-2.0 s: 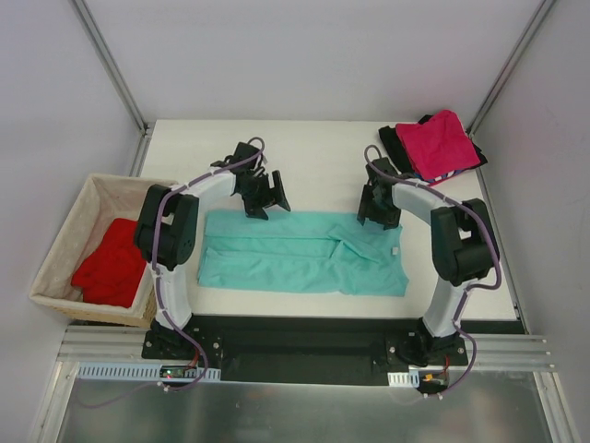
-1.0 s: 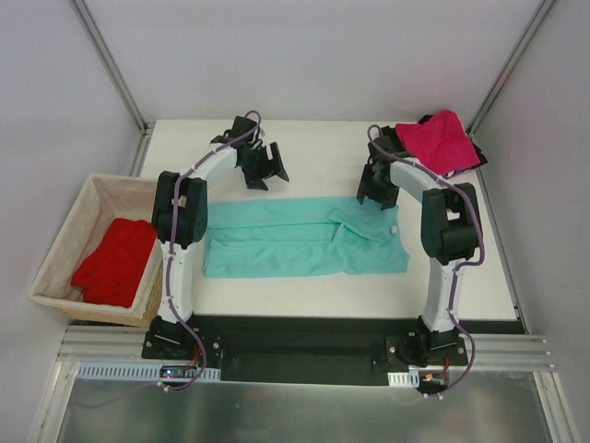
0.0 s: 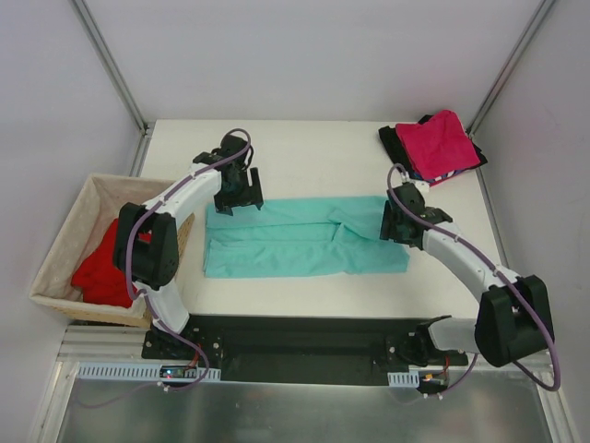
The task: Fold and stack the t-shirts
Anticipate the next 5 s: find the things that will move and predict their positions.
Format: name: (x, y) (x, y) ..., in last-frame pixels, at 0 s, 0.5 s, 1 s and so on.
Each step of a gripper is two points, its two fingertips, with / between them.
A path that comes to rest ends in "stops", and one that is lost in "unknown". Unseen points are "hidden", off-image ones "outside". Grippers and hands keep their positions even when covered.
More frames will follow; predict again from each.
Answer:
robot's right gripper: (389, 235)/(414, 238) (359, 217)/(376, 226) (381, 219)/(394, 231) (379, 227)/(391, 240) (378, 226)/(390, 239) (378, 220)/(389, 232) (373, 224)/(382, 233) (376, 226)/(380, 230) (379, 229)/(379, 229) (373, 237)/(373, 237) (369, 257)/(380, 260)

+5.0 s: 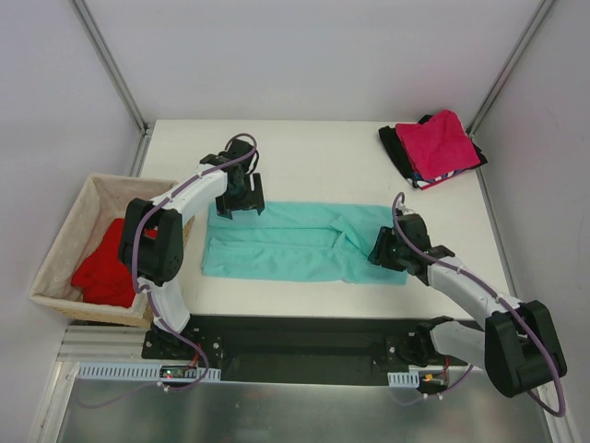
robot's left gripper: (233, 217)/(259, 213) (235, 216)/(260, 212) (292, 191)/(316, 191) (312, 203)/(334, 203) (312, 198)/(335, 198) (320, 198)/(343, 197) (315, 208)/(337, 207) (309, 212)/(332, 210) stops
robot's right gripper: (369, 257)/(380, 260) (360, 254)/(385, 256) (360, 230)/(386, 234) (366, 223)/(390, 228) (358, 207)/(380, 212) (358, 208)/(380, 213) (362, 211)/(384, 216) (361, 210)/(384, 215) (350, 219)/(372, 223) (343, 224)/(365, 226) (351, 221)/(375, 223)

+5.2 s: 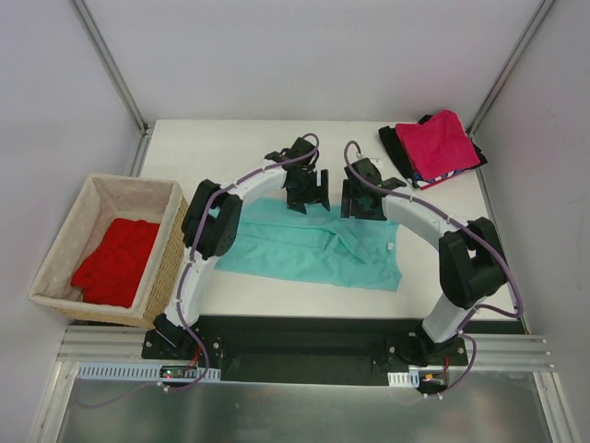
teal t-shirt: (303, 244) (301, 243) (299, 243) (299, 244) (298, 245) (293, 249) (292, 249) (295, 243) (301, 235) (306, 234) (306, 234)
robot's left gripper: (305, 212)/(328, 209) (300, 212)/(323, 209) (300, 212)/(322, 209) (300, 212)/(322, 209) (299, 213)/(322, 210) (288, 218)/(314, 216) (285, 202)/(315, 199) (274, 200)/(303, 196) (269, 200)/(299, 196) (269, 200)/(299, 196) (298, 211)/(326, 210)
robot's right gripper: (349, 215)/(373, 216) (342, 219)/(364, 220) (337, 224)/(360, 223) (334, 225)/(358, 223) (330, 231)/(354, 227) (345, 222)/(369, 222) (341, 223)/(364, 223) (351, 219)/(373, 222) (359, 206)/(381, 211) (358, 198)/(381, 202) (353, 208)/(378, 210)

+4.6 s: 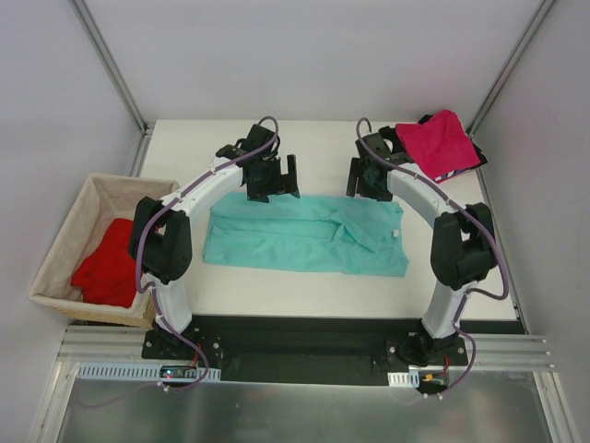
robot's left gripper: (270, 200)/(299, 196) (307, 216)/(335, 216) (342, 239)/(365, 239) (353, 246)/(372, 244) (351, 234)/(369, 231) (349, 230)/(365, 225) (348, 229)/(363, 223) (347, 222)/(363, 218) (346, 232)/(363, 227) (345, 240)/(361, 234) (347, 239)/(361, 234)
robot's right gripper: (354, 195)/(377, 199) (360, 210)/(385, 213) (400, 202)/(425, 211) (401, 206)/(426, 215) (400, 206)/(425, 215) (399, 208)/(425, 217) (399, 208)/(424, 217) (395, 210)/(420, 219) stops

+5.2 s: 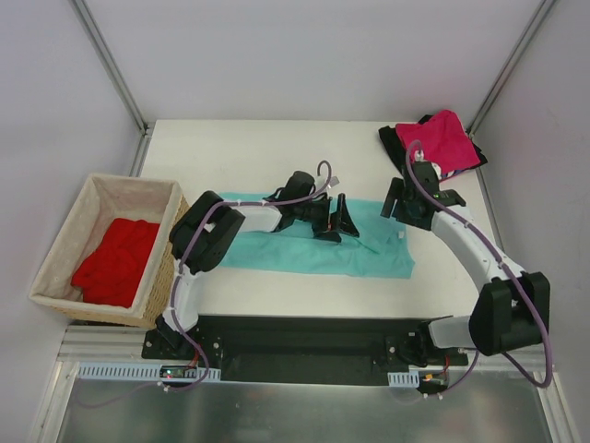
robot's left gripper: (342, 239)/(359, 233) (323, 215)/(342, 210) (310, 220)/(330, 214) (289, 213)/(314, 207) (280, 216)/(306, 211) stops
robot's right gripper: (387, 214)/(412, 221) (360, 224)/(383, 227) (352, 207)/(375, 209) (349, 206)/(372, 208) (350, 206)/(372, 207) (349, 207)/(371, 208) (347, 211)/(369, 211) (343, 217)/(365, 216) (343, 223)/(367, 220) (337, 233)/(360, 229) (345, 226)/(369, 223)

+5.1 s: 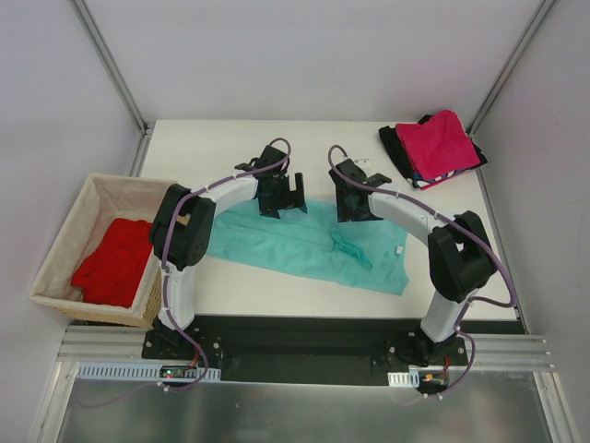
robot's left gripper: (280, 216)/(307, 211) (280, 216)/(307, 211) (280, 216)/(307, 211) (280, 216)/(307, 211) (282, 205)/(309, 201) (246, 203)/(278, 201) (220, 217)/(254, 214) (215, 217)/(249, 214) (215, 215)/(249, 212) stops
robot's right gripper: (350, 218)/(374, 217) (352, 217)/(376, 215) (338, 235)/(361, 232) (335, 251)/(358, 247) (339, 207)/(366, 204) (358, 225)/(386, 223) (373, 235)/(399, 239) (374, 244)/(399, 248) (386, 252)/(411, 255) (385, 257)/(410, 259) (379, 253)/(404, 253)

